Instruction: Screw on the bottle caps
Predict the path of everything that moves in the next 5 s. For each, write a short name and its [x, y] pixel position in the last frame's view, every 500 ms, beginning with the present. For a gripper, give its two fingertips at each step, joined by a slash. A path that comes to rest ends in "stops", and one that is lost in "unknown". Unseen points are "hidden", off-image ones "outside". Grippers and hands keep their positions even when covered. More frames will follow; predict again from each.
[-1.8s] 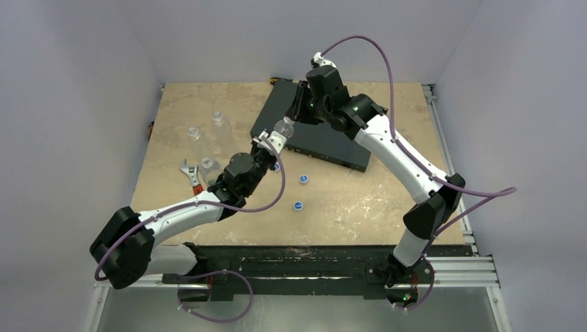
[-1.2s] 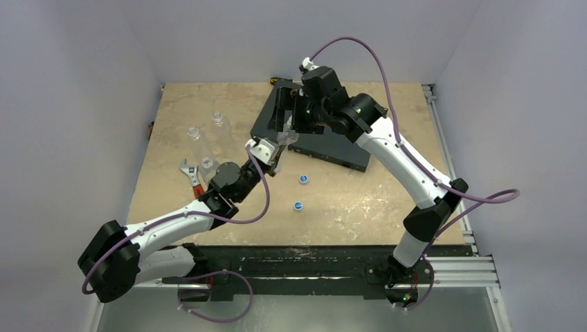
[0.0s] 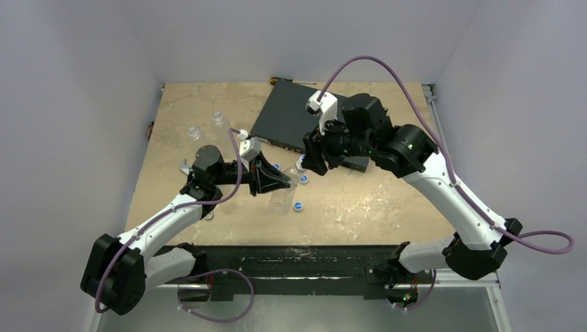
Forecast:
clear plastic bottle: [287, 189] [286, 190] [286, 190] [286, 190] [286, 191] [285, 191] [284, 190] [284, 185] [282, 171] [286, 155] [292, 152]
blue and white bottle cap: [302, 162] hidden [301, 168] [300, 167] [300, 164] [299, 164] [298, 163] [296, 160] [295, 149] [301, 139] [305, 134]
robot's left gripper: [290, 182]/[290, 183] [290, 182]/[290, 184] [290, 183]/[290, 184] [290, 183]/[290, 184] [287, 184]/[287, 186] [287, 183]/[287, 185] [286, 183]/[286, 185] [286, 178]/[286, 179] [283, 164]/[284, 165] [288, 154]/[289, 156] [291, 147]/[293, 148]
robot's right gripper: [302, 164]/[313, 151] [298, 166]/[305, 158] [300, 163]/[307, 156] [300, 163]/[305, 157] [300, 164]/[304, 158] [298, 165]/[302, 159] [298, 163]/[302, 157] [296, 162]/[300, 156] [292, 148]/[298, 144] [297, 136]/[305, 136] [301, 129]/[308, 130]

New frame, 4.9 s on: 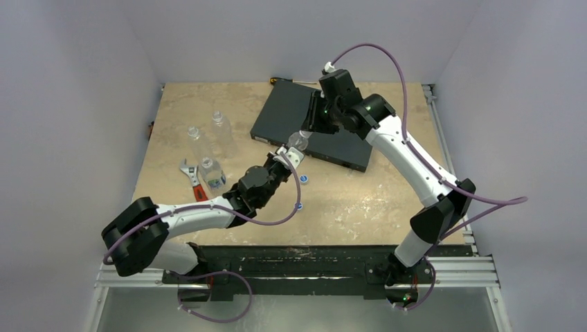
clear plastic bottle: [293, 151] [288, 154] [290, 153] [295, 163] [297, 182] [291, 202] [287, 212] [287, 213] [287, 213] [288, 211] [287, 202]
blue and white bottle cap: [305, 133] [300, 138] [302, 134] [306, 140] [309, 160] [308, 179] [306, 191] [305, 193] [305, 194] [304, 189] [300, 179]
robot's left gripper: [292, 148]/[293, 149] [287, 151]/[289, 152] [292, 148]/[294, 149] [293, 155]/[294, 156] [300, 179]/[300, 181] [293, 200]/[292, 202] [290, 206]/[290, 208] [291, 206]/[290, 207] [291, 206]/[290, 207] [291, 204]/[291, 206] [289, 195]/[289, 196]
robot's right gripper: [301, 130]/[309, 131] [296, 134]/[303, 136] [287, 134]/[308, 139] [299, 136]/[325, 135] [304, 160]/[318, 146] [306, 179]/[312, 166] [306, 192]/[311, 180] [304, 192]/[310, 181] [304, 192]/[308, 184] [304, 190]/[307, 183] [297, 179]/[302, 174]

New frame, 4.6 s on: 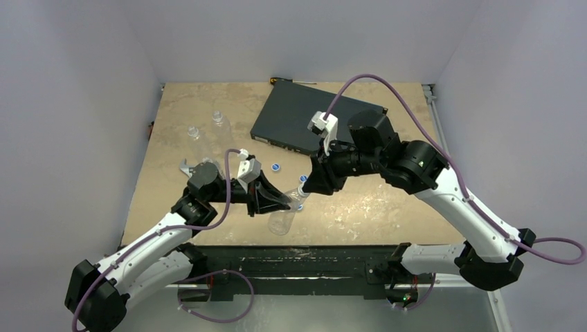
clear plastic bottle: [288, 210] [286, 199] [280, 188] [280, 193] [280, 197] [281, 199] [283, 199] [285, 198] [283, 194] stops
blue and white bottle cap: [304, 188] [299, 175] [294, 164] [297, 171] stops
robot's left gripper: [291, 203]/[291, 204] [288, 190]/[288, 192] [281, 178]/[282, 180] [283, 179]/[284, 181] [285, 191]/[285, 193] [285, 191]/[285, 192] [285, 191]/[285, 192] [289, 193]/[289, 195] [286, 185]/[287, 187] stops
robot's right gripper: [303, 188]/[306, 182] [295, 173]/[300, 169] [289, 159]/[295, 157] [284, 166]/[307, 157] [297, 172]/[312, 164] [299, 175]/[308, 170] [298, 176]/[305, 172] [300, 177]/[304, 171] [296, 170]/[303, 164] stops

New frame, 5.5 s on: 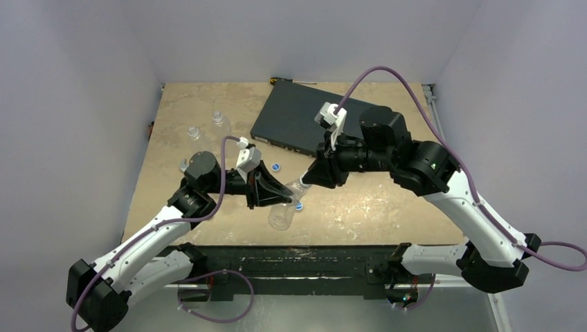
clear plastic bottle: [288, 205] [289, 208] [288, 202] [283, 184] [281, 169] [283, 165] [279, 158] [282, 156] [285, 153] [288, 157] [296, 166]
blue and white bottle cap: [305, 181] [300, 176] [293, 169] hidden hidden [282, 132] [280, 127] hidden hidden [289, 127] [302, 136]
robot's left gripper: [292, 197]/[292, 198] [291, 201]/[290, 203] [289, 199]/[288, 201] [284, 168]/[285, 169] [282, 160]/[283, 161] [281, 156]/[282, 157] [279, 147]/[280, 147] [289, 142]/[290, 143] [287, 141]/[289, 141] [284, 148]/[286, 149] [297, 165]/[298, 166]
robot's right gripper: [303, 178]/[306, 173] [297, 180]/[298, 173] [289, 178]/[289, 171] [280, 153]/[283, 146] [280, 137]/[285, 133] [274, 127]/[280, 123] [278, 120]/[285, 119] [290, 115]/[298, 116] [285, 112]/[297, 112] [274, 117]/[307, 115] [284, 130]/[305, 116]

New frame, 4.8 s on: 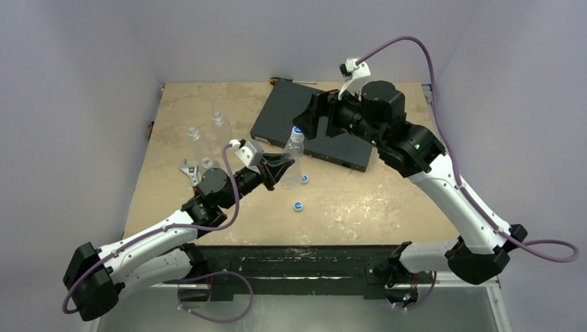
clear plastic bottle: [293, 161] [300, 171] [300, 175] [300, 173] [299, 171] [298, 169] [297, 169] [297, 168] [296, 169] [297, 174] [298, 176]
blue and white bottle cap: [297, 132] [309, 141] hidden hidden hidden [301, 134] [301, 134] [301, 135] [301, 137] [304, 140] hidden
robot's left gripper: [292, 157]/[293, 158] [300, 169]/[301, 170] [301, 170]/[302, 172] [300, 167]/[300, 168] [298, 164]/[299, 165] [297, 163]/[298, 164] [296, 162]/[297, 163] [296, 162]/[296, 164] [295, 163]/[295, 165] [296, 169]/[296, 170] [298, 168]/[298, 169]
robot's right gripper: [293, 120]/[319, 112] [277, 137]/[294, 121] [279, 144]/[295, 124] [278, 152]/[293, 128] [274, 158]/[289, 134] [274, 157]/[289, 133] [274, 158]/[290, 134] [278, 160]/[295, 136] [287, 161]/[304, 138] [282, 133]/[302, 115] [271, 147]/[288, 128]

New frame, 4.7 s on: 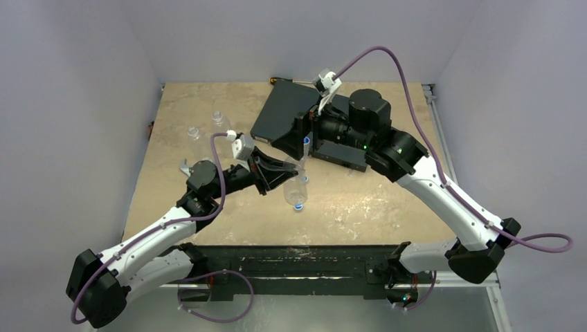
clear plastic bottle: [297, 176] [298, 176] [298, 174] [296, 171] [293, 168] [291, 171] [294, 173] [294, 172] [291, 174] [287, 176] [284, 191]
blue and white bottle cap: [306, 141] hidden hidden [299, 135] [297, 133] hidden hidden hidden hidden [301, 147] [302, 171]
robot's left gripper: [296, 169]/[297, 170] [298, 167]/[298, 168] [298, 166]/[298, 167] [295, 163]/[295, 164] [291, 159]/[291, 160] [292, 167]/[292, 168] [295, 165]/[295, 166] [298, 163]/[298, 165] [292, 158]/[292, 159] [289, 164]/[289, 166] [288, 185]/[288, 186]
robot's right gripper: [273, 142]/[291, 124] [270, 152]/[286, 132] [272, 154]/[288, 134] [277, 154]/[293, 134] [287, 158]/[304, 137] [288, 143]/[310, 127] [273, 147]/[290, 129] [274, 152]/[290, 133] [284, 153]/[301, 133] [298, 154]/[316, 134] [303, 166]/[318, 151]

